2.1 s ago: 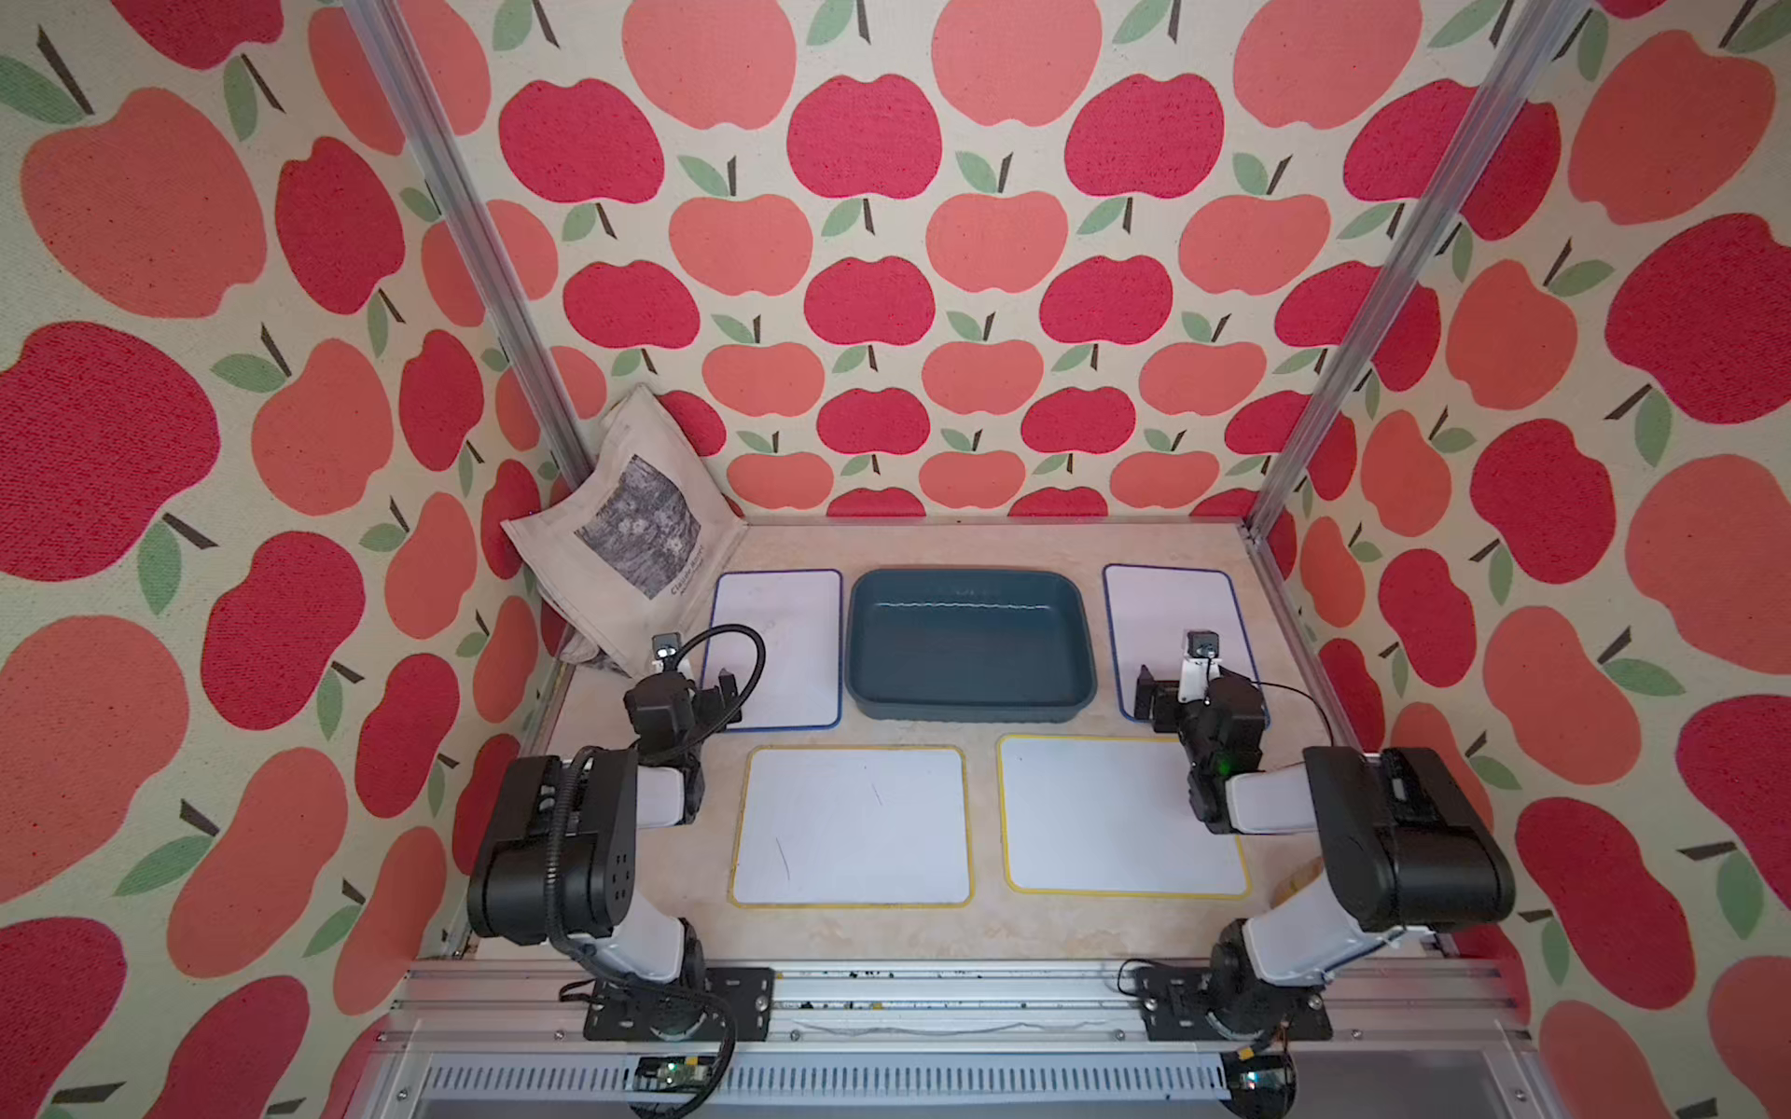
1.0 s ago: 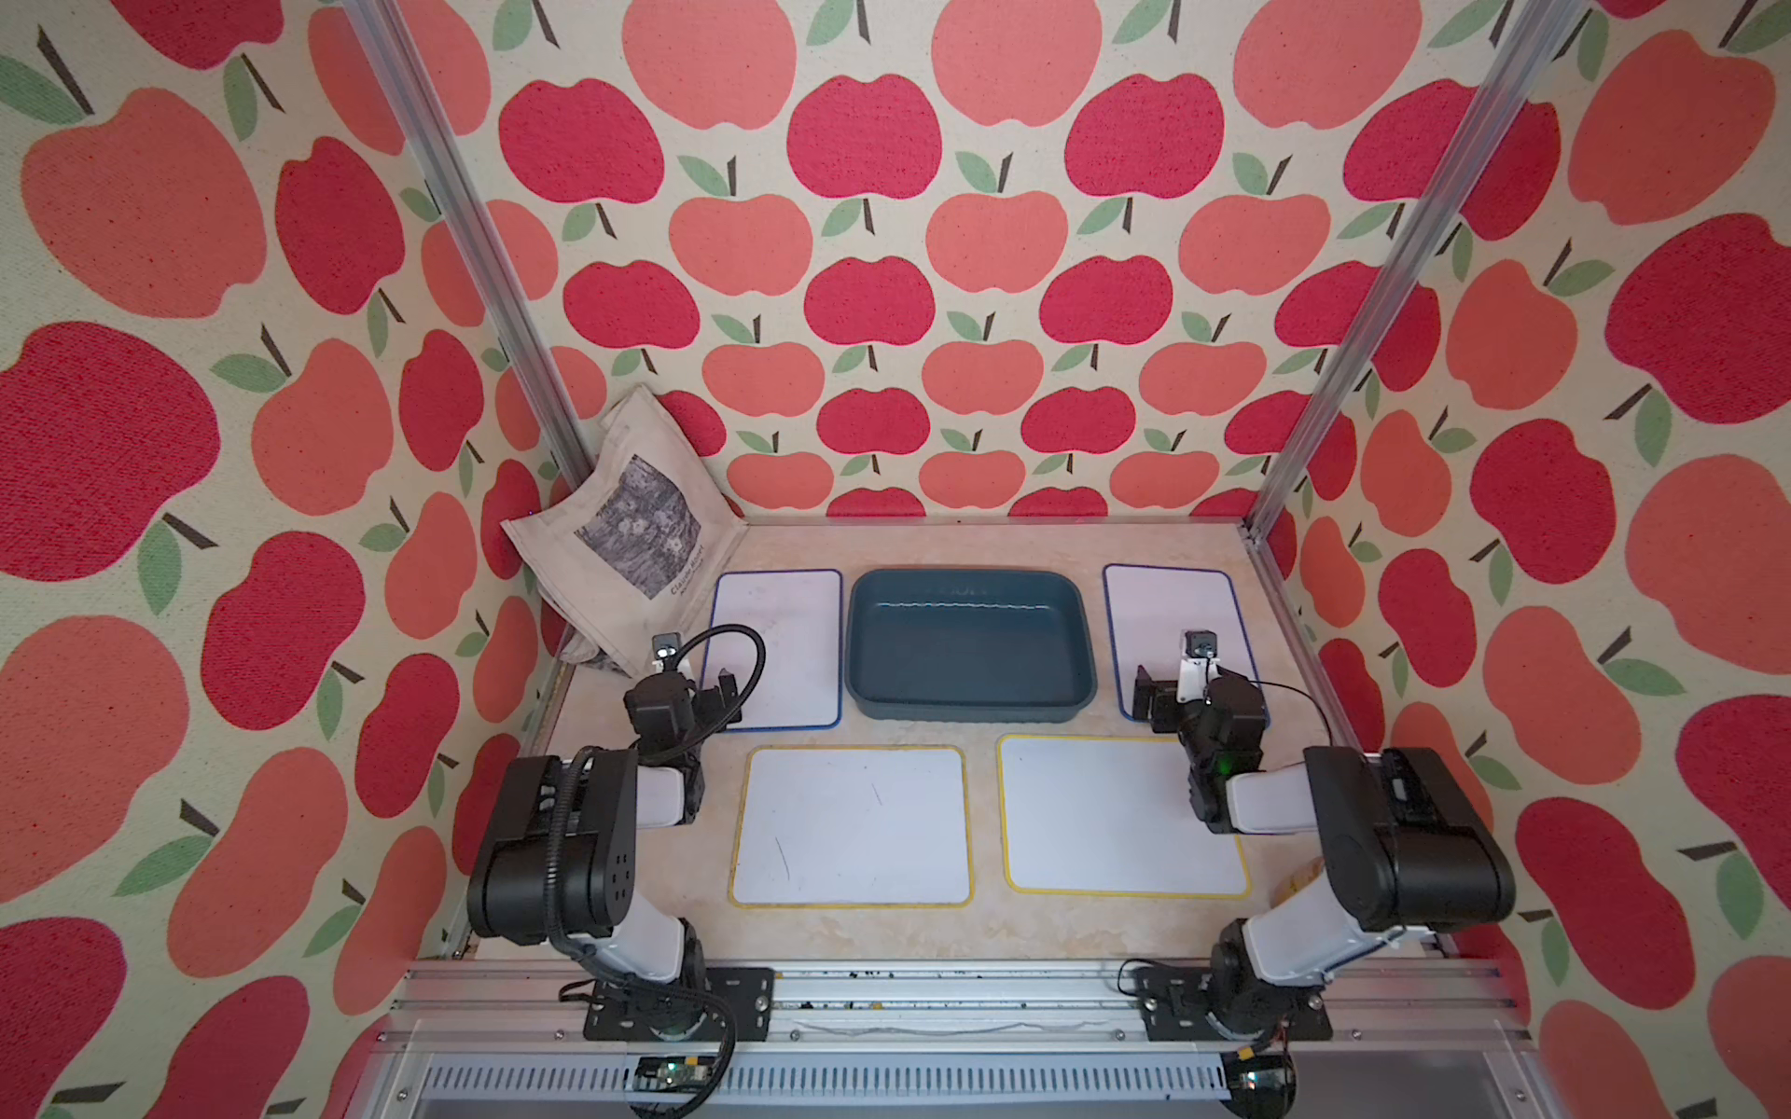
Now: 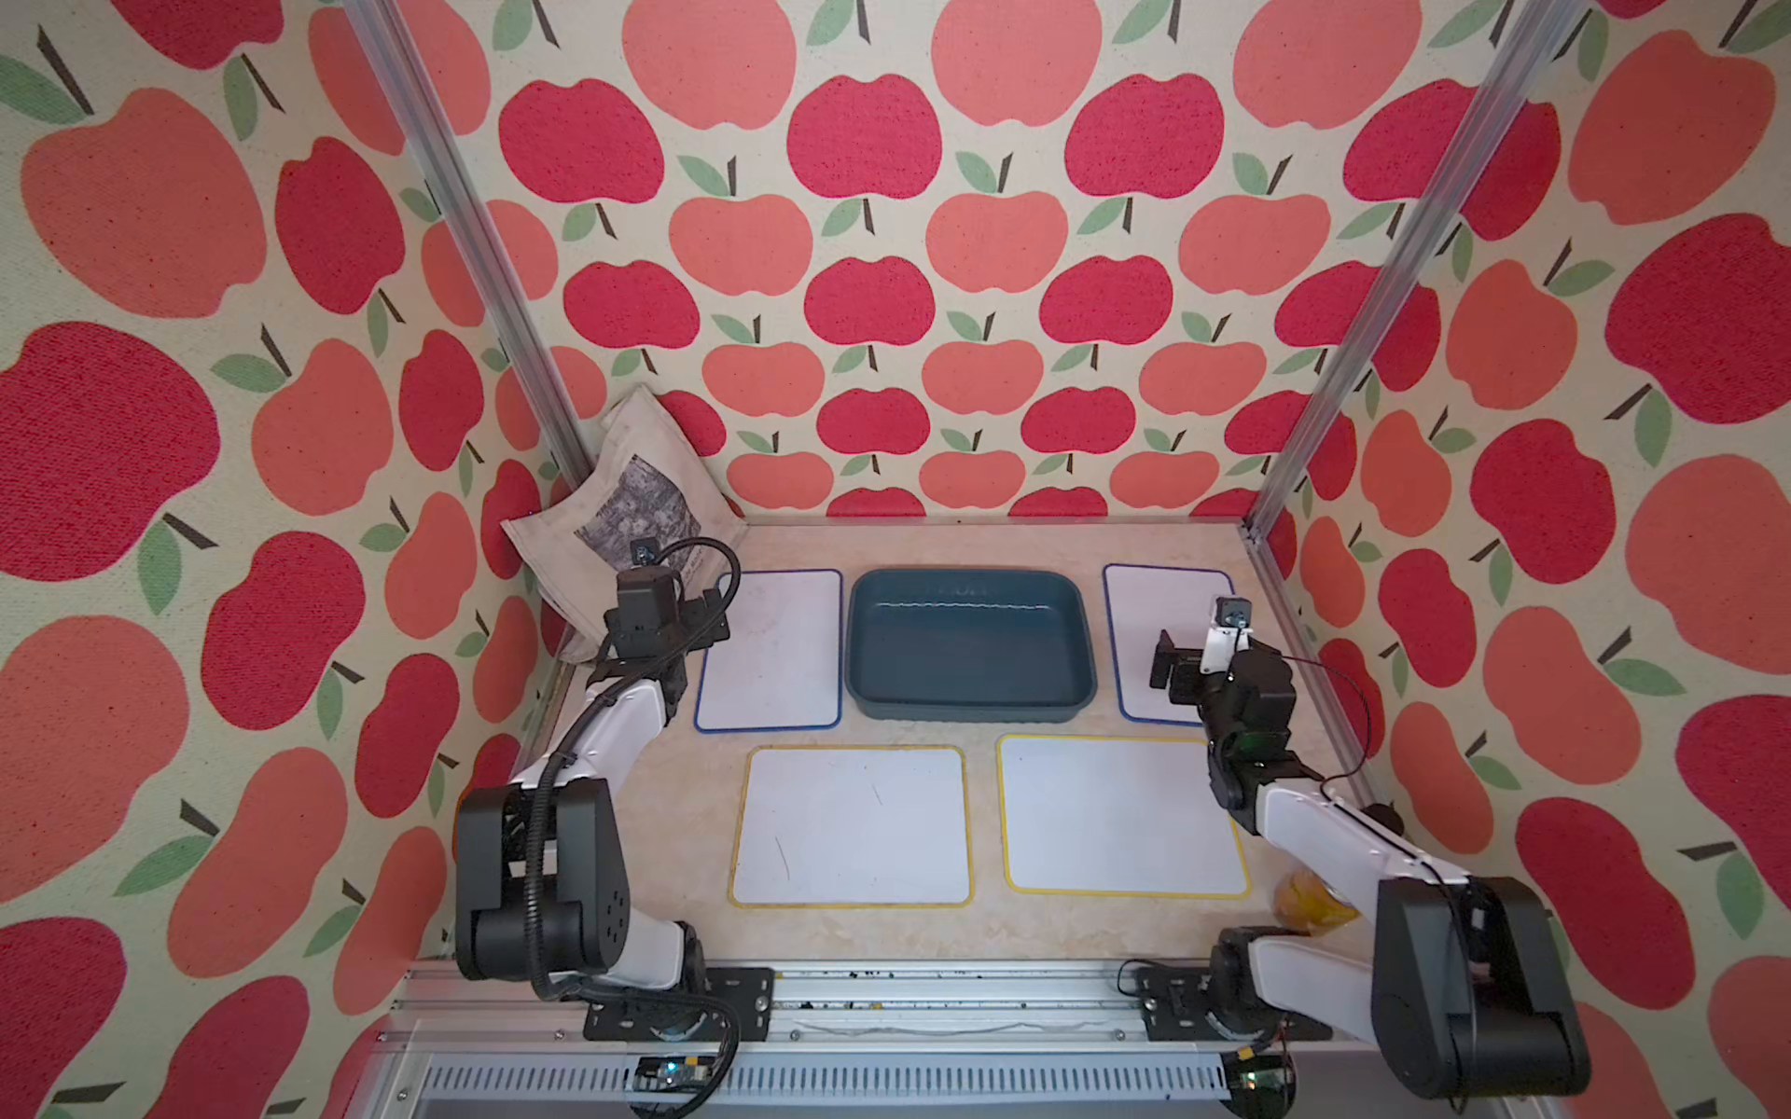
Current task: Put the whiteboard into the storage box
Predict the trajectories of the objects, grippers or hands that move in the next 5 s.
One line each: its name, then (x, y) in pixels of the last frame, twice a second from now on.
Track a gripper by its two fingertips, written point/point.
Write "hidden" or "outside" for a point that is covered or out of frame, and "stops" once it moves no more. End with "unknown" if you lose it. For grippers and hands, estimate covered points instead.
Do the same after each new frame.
robot's left gripper: (640, 613)/(708, 599) (667, 686)/(737, 664) (686, 777)/(749, 748) (701, 820)/(760, 787) (705, 840)/(766, 805) (725, 854)/(781, 820) (745, 850)/(794, 817) (748, 857)/(800, 822) stops
robot's right gripper: (1166, 631)/(1240, 635) (1084, 625)/(1152, 623) (996, 715)/(1062, 704) (944, 794)/(1007, 784) (926, 826)/(987, 819) (916, 823)/(976, 818) (916, 815)/(975, 814) (922, 811)/(981, 812) stops

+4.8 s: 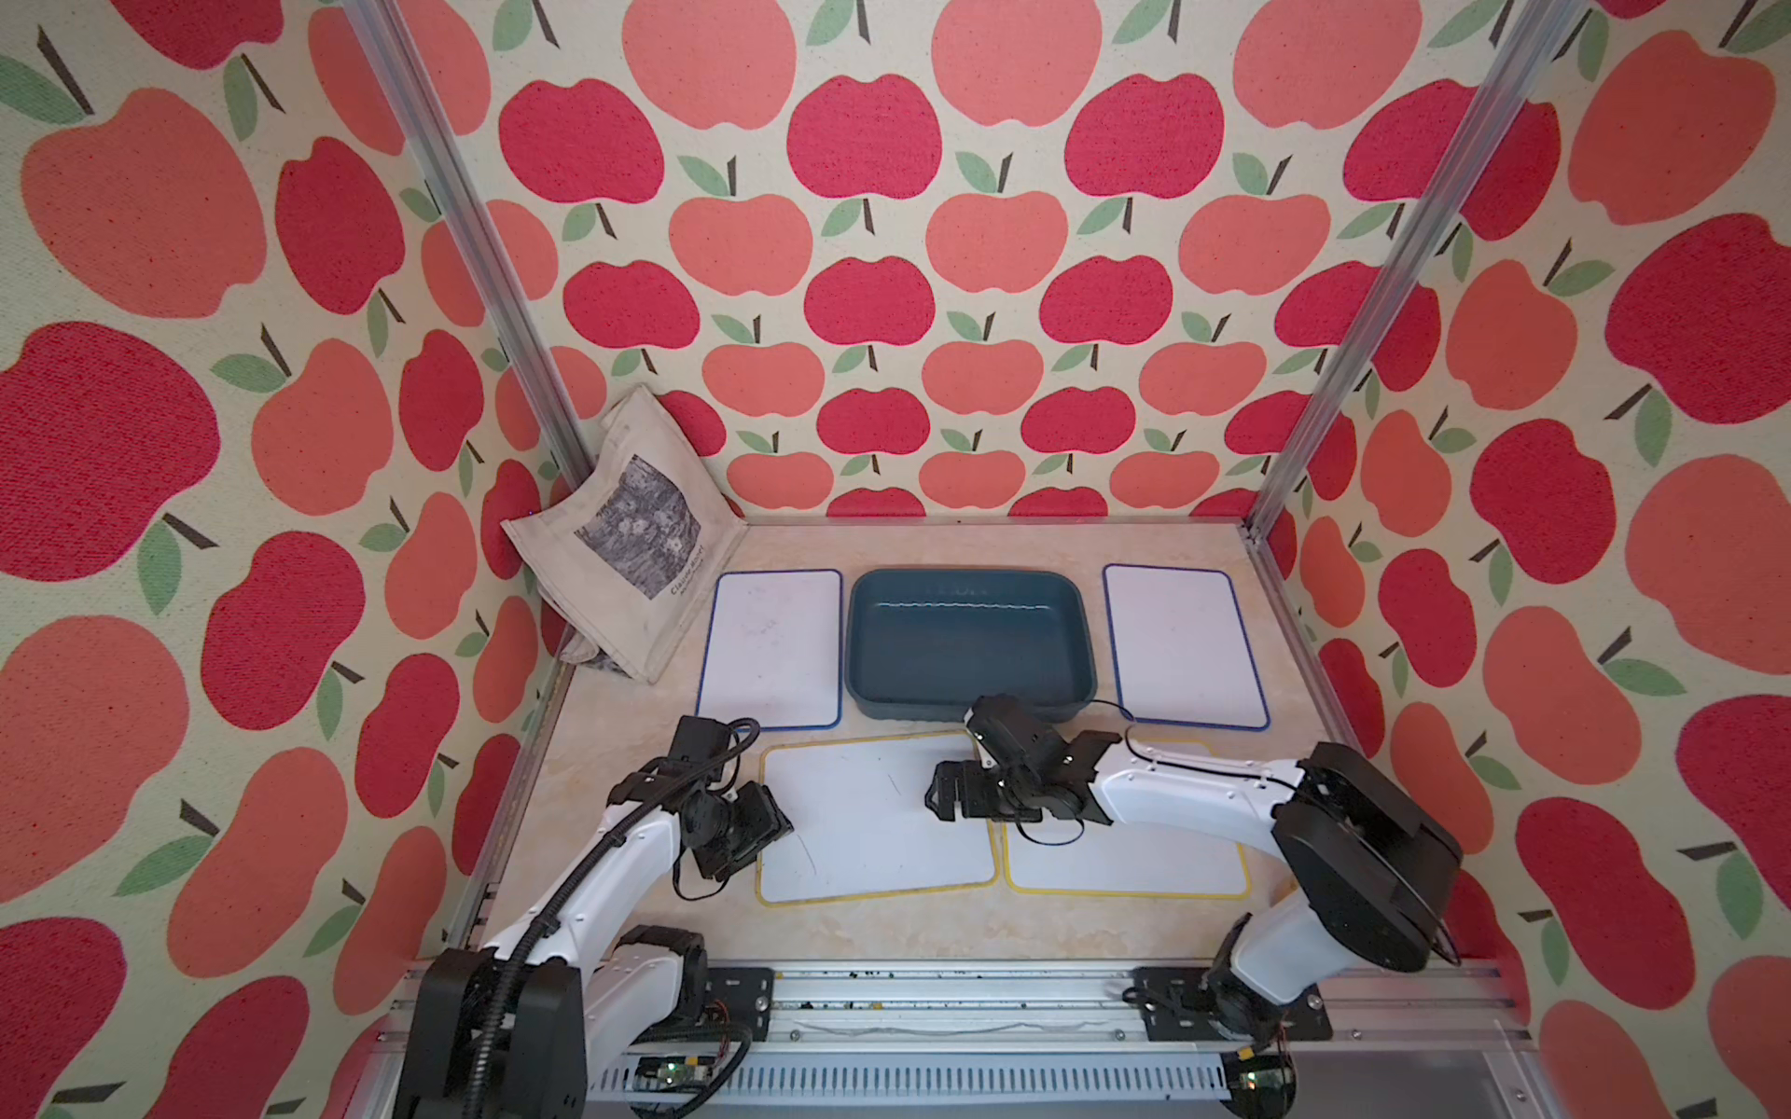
robot's left gripper: (760, 855)/(794, 828) (760, 845)/(786, 824) (762, 842)/(784, 825) (768, 826)/(790, 810) (765, 822)/(805, 795) (755, 821)/(807, 789) (761, 820)/(810, 792) (767, 821)/(807, 800) (767, 860)/(807, 836) stops

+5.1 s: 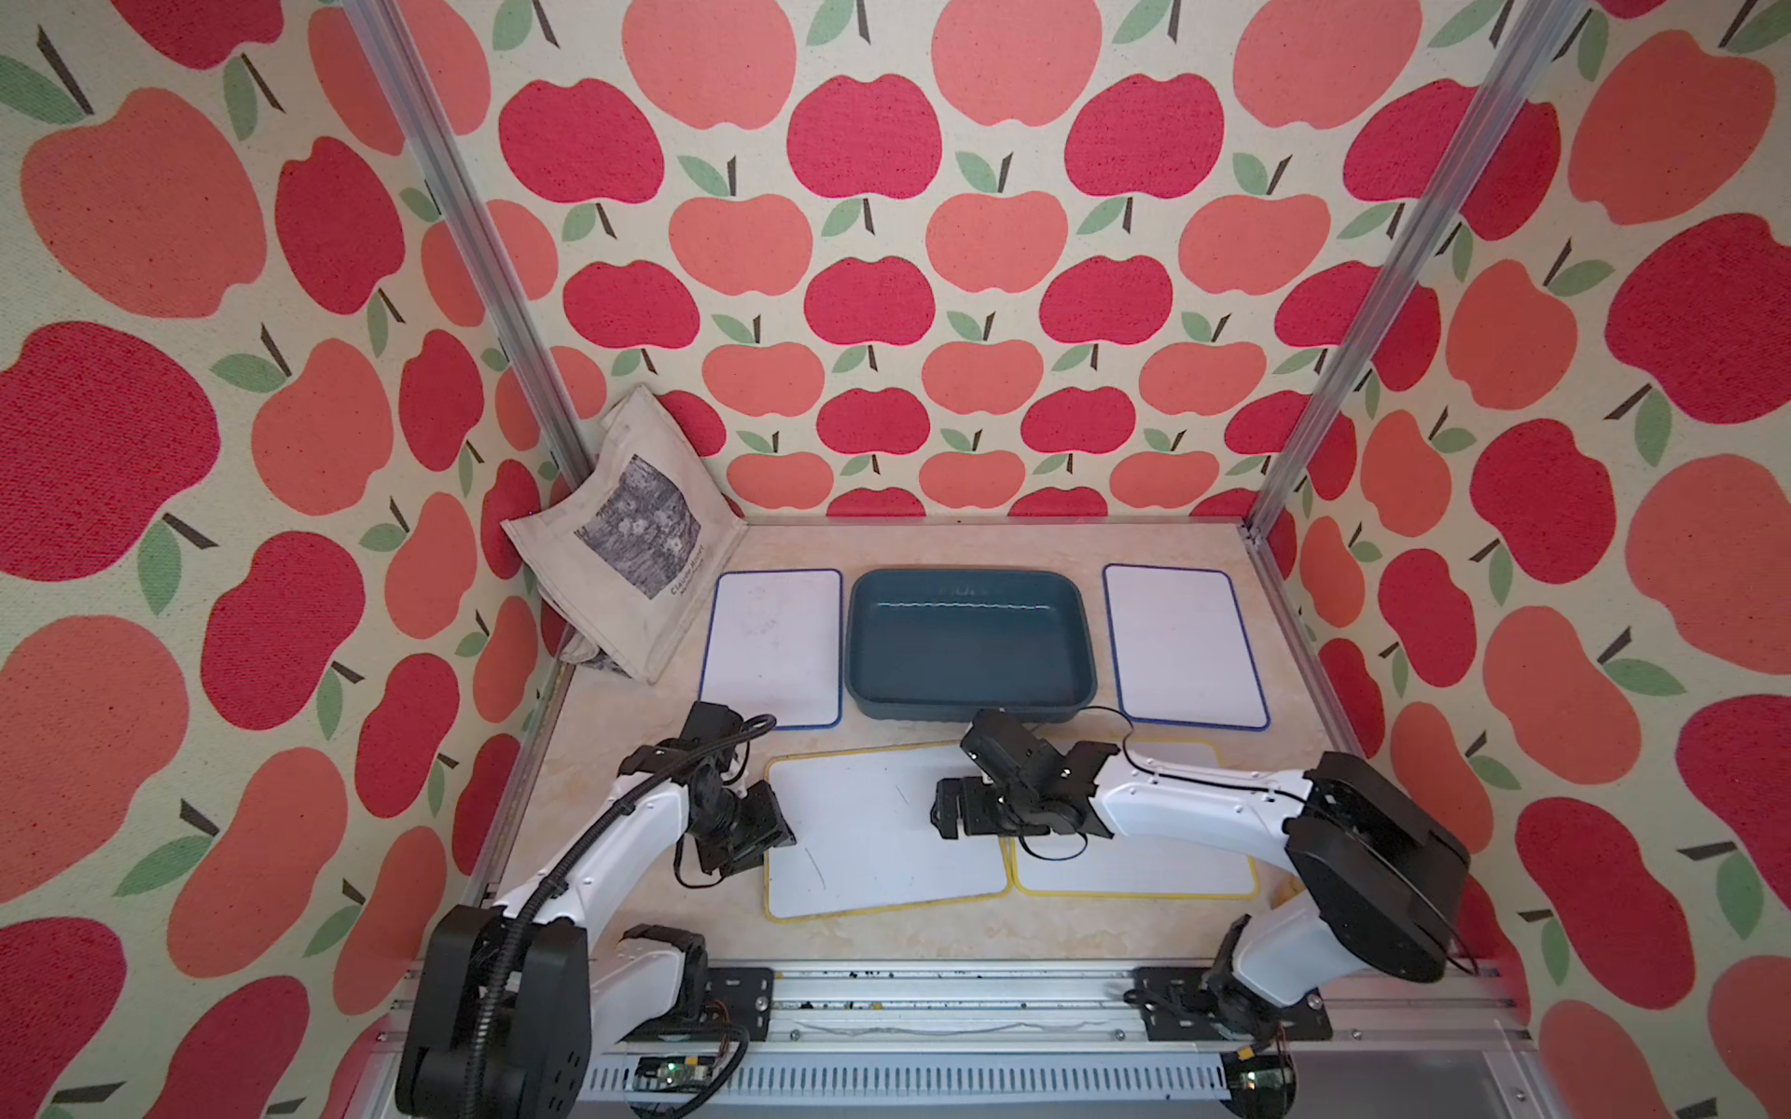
yellow-framed whiteboard with pen marks: (882, 825) (888, 818) (890, 805) (890, 802) (892, 800) (886, 793) (874, 789) (852, 799) stops
robot's left gripper: (768, 859)/(796, 841) (771, 850)/(786, 840) (775, 832)/(780, 828) (779, 827)/(783, 825) (781, 827)/(785, 824) (781, 809)/(787, 804) (790, 799)/(797, 792) (799, 793)/(808, 784) (785, 790)/(799, 777) (778, 784)/(788, 774) (779, 781)/(782, 779)
robot's right gripper: (930, 816)/(990, 816) (931, 810)/(991, 809) (933, 803)/(992, 803) (933, 798)/(992, 799) (932, 793)/(990, 794) (930, 788)/(988, 791) (921, 787)/(975, 793) (897, 815)/(946, 818) (893, 830)/(940, 832) (893, 830)/(941, 832) (902, 813)/(948, 817)

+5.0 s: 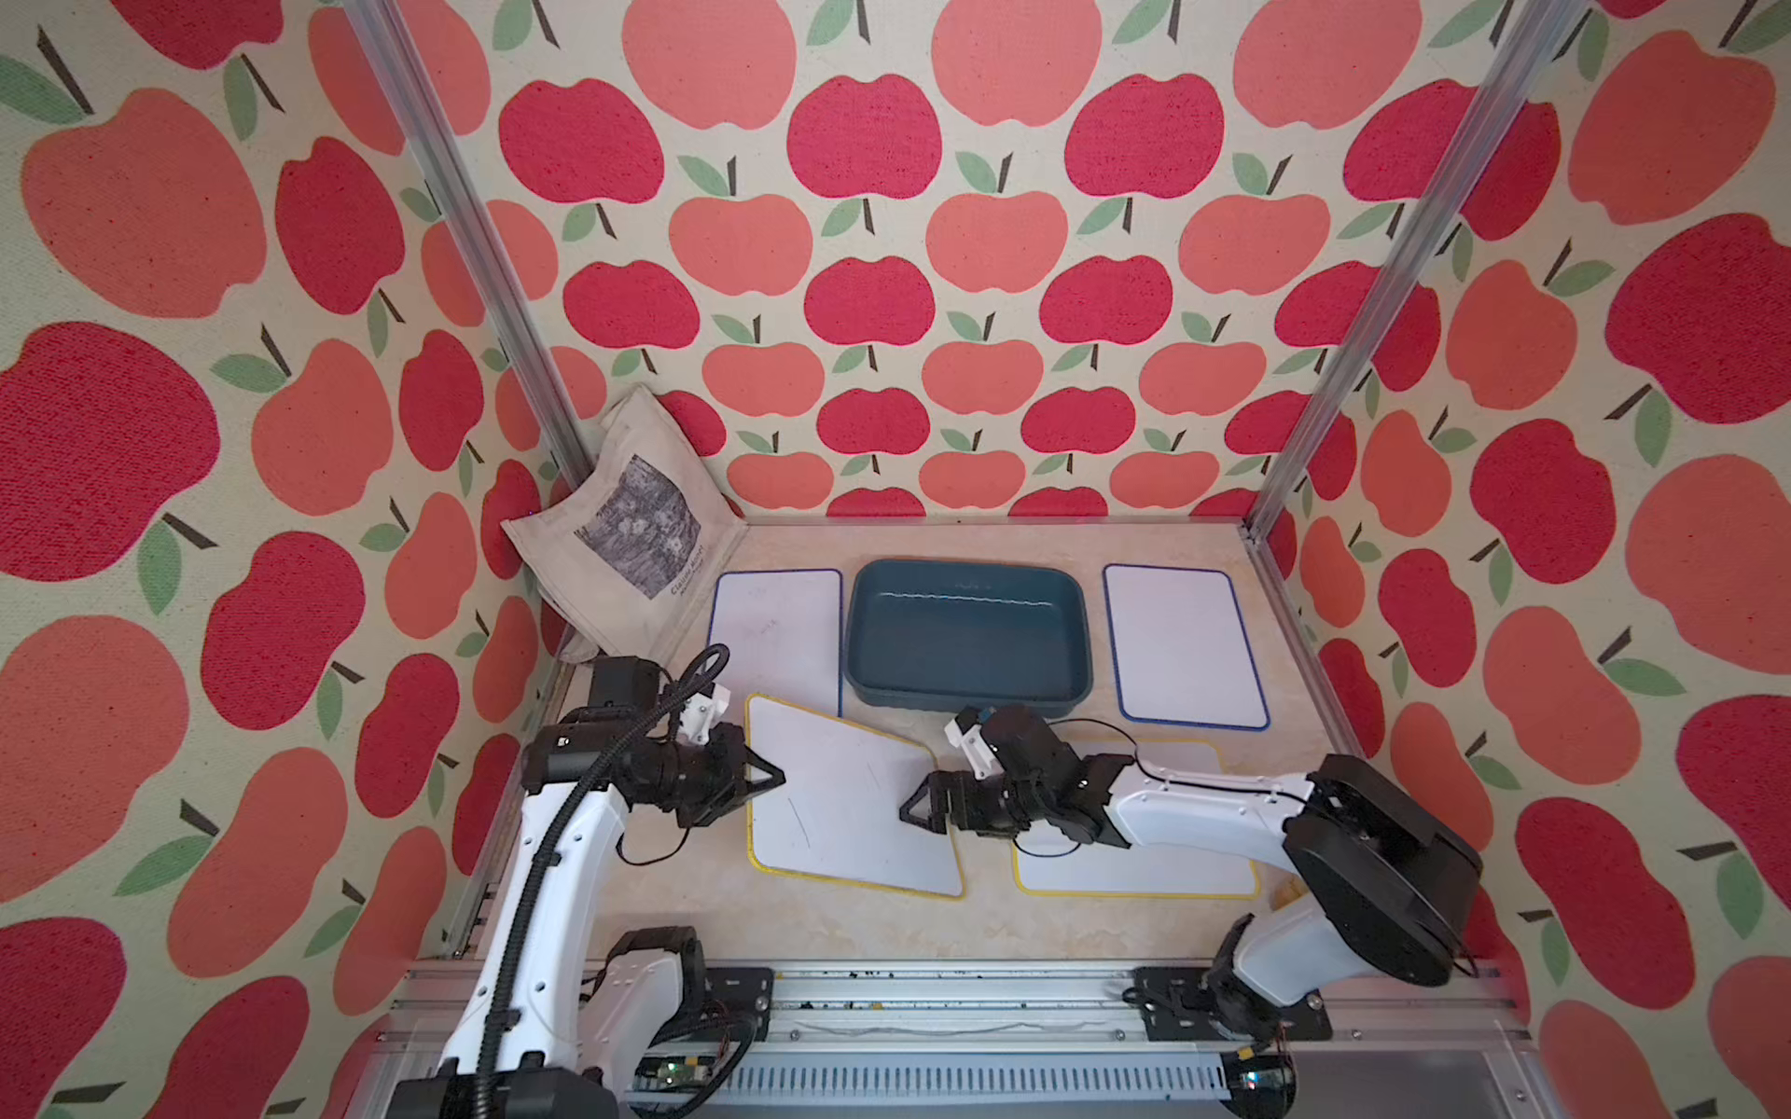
yellow-framed whiteboard with pen marks: (851, 797) (840, 787) (833, 780) (824, 772) (817, 751) (837, 704) (859, 645) (880, 598) (911, 591) (941, 593) (953, 598)
robot's left gripper: (779, 780)/(782, 778) (773, 769)/(775, 768) (767, 764)/(769, 762) (756, 755)/(758, 754) (749, 738)/(752, 737) (763, 701)/(765, 700) (795, 626)/(797, 625) (819, 569)/(821, 568) (860, 557)/(862, 556) (892, 556)/(893, 555) (901, 562)/(903, 561)
robot's right gripper: (903, 811)/(949, 816) (916, 779)/(962, 781) (946, 760)/(995, 763) (958, 758)/(1009, 759) (994, 737)/(1051, 737) (1024, 720)/(1084, 721) (1040, 690)/(1106, 689) (1057, 668)/(1125, 669) stops

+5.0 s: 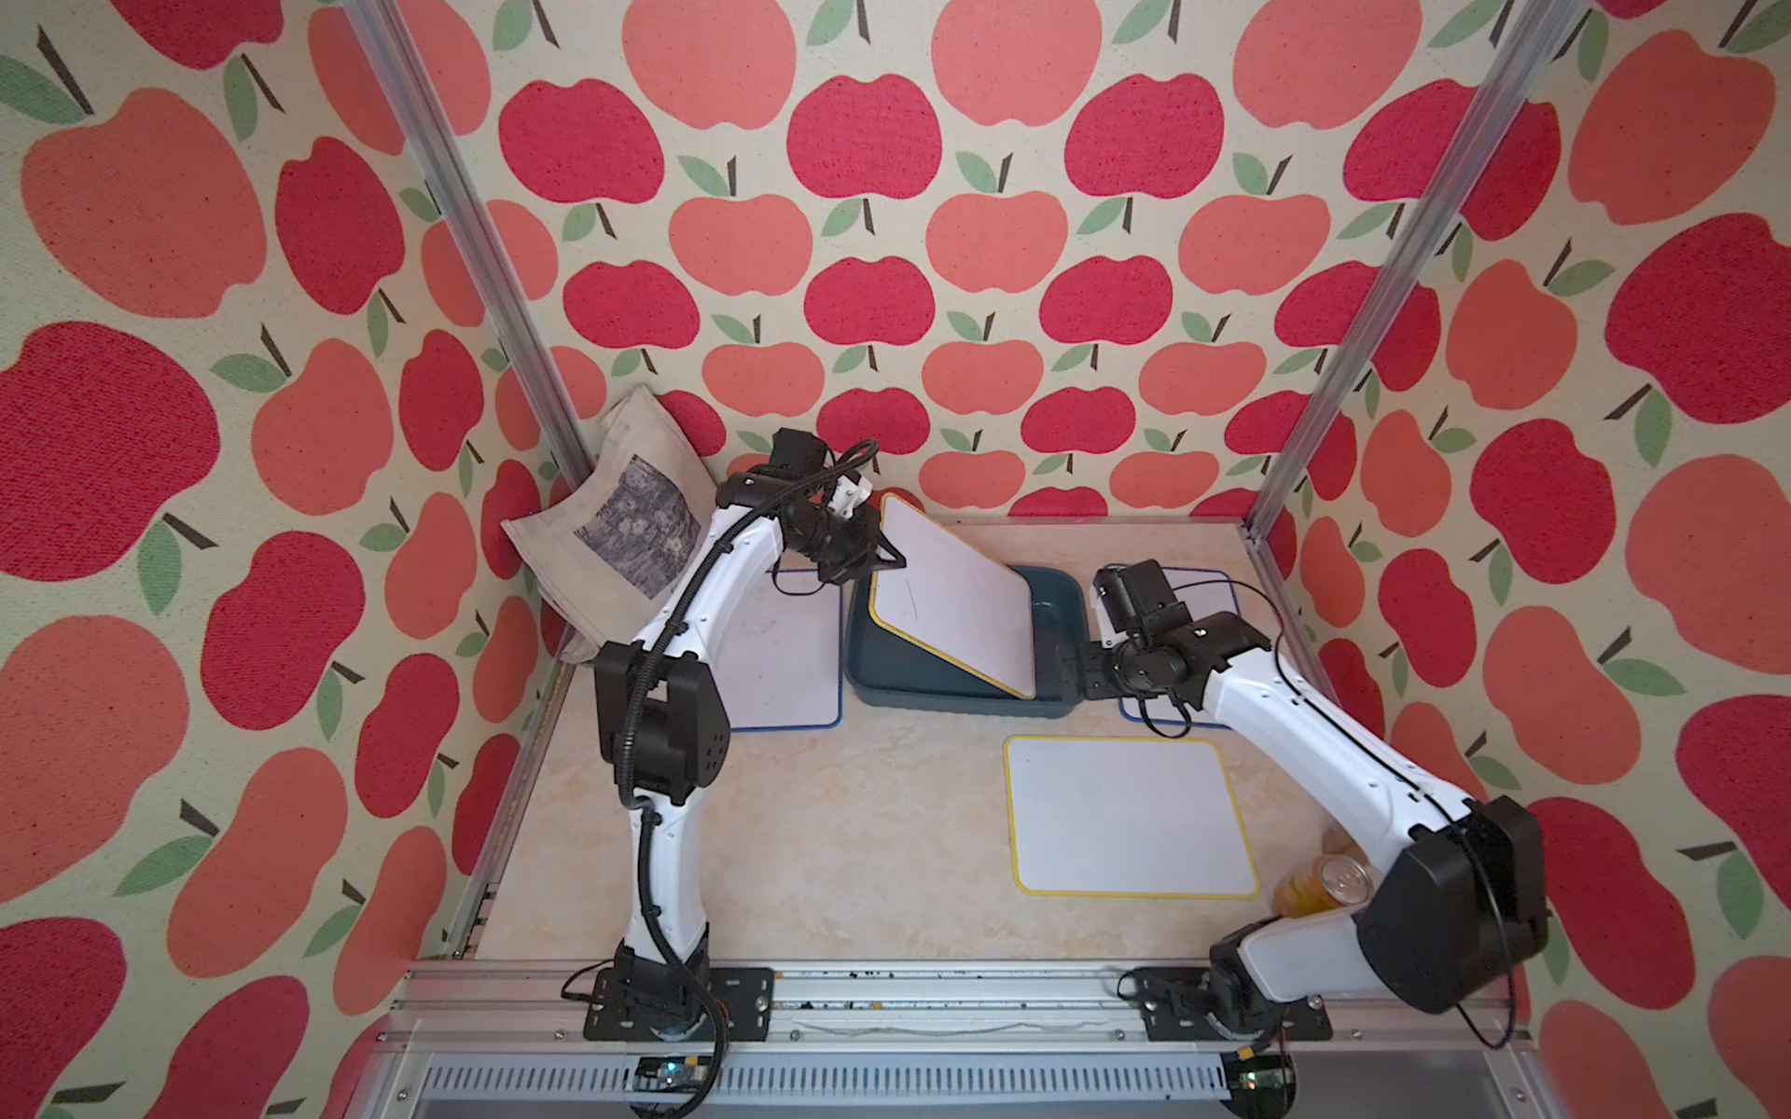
yellow-framed whiteboard with pen marks: (954, 599) (956, 607) (958, 616) (961, 625) (963, 633) stops
robot's left gripper: (902, 563)/(903, 562) (904, 580)/(906, 579) (906, 584)/(908, 583) (897, 617)/(907, 609) (886, 632)/(903, 620) (882, 641)/(903, 627) (881, 641)/(906, 628) (878, 642)/(906, 632) (874, 645)/(904, 637) (872, 650)/(903, 646) (864, 647)/(925, 642)
robot's right gripper: (1063, 675)/(1132, 670) (1059, 677)/(1128, 672) (1053, 685)/(1119, 681) (1041, 688)/(1105, 686) (1039, 689)/(1103, 687) (1037, 694)/(1100, 693) stops

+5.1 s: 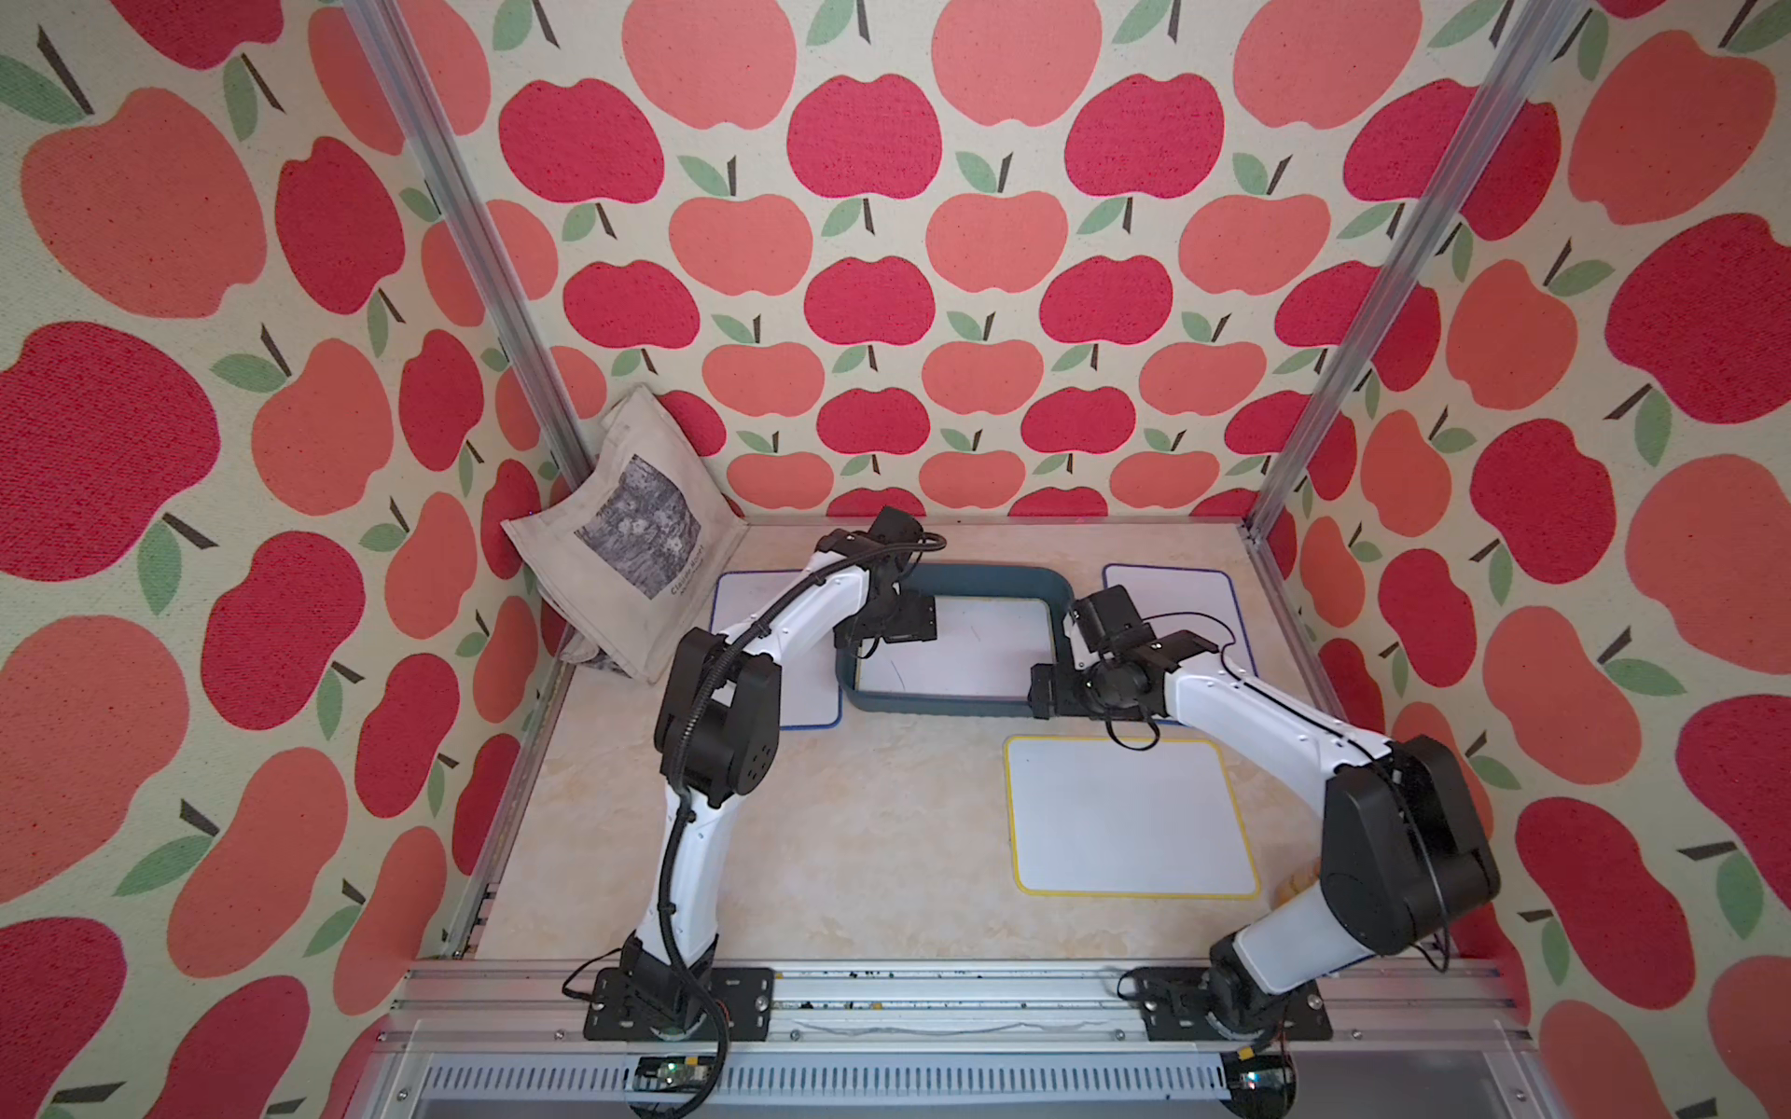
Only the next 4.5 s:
plain yellow-framed whiteboard: (1125, 814) (1125, 814) (1125, 814) (1125, 814) (1125, 814) (1125, 814) (1125, 814) (1125, 814) (1124, 814) (1086, 814)
robot's left gripper: (864, 642)/(925, 636) (817, 599)/(879, 583) (799, 626)/(863, 616) (863, 697)/(925, 679) (865, 703)/(926, 679) (869, 708)/(927, 680) (894, 729)/(943, 705) (911, 740)/(959, 719) (927, 753)/(974, 737) (928, 754)/(975, 737)
robot's right gripper: (1032, 696)/(1094, 699) (1030, 692)/(1093, 692) (998, 695)/(1061, 691) (933, 708)/(997, 713) (953, 712)/(1020, 724) (1071, 721)/(1138, 746) (1156, 748)/(1220, 790) (1190, 758)/(1249, 808) (1181, 760)/(1238, 808) (1144, 767)/(1202, 812)

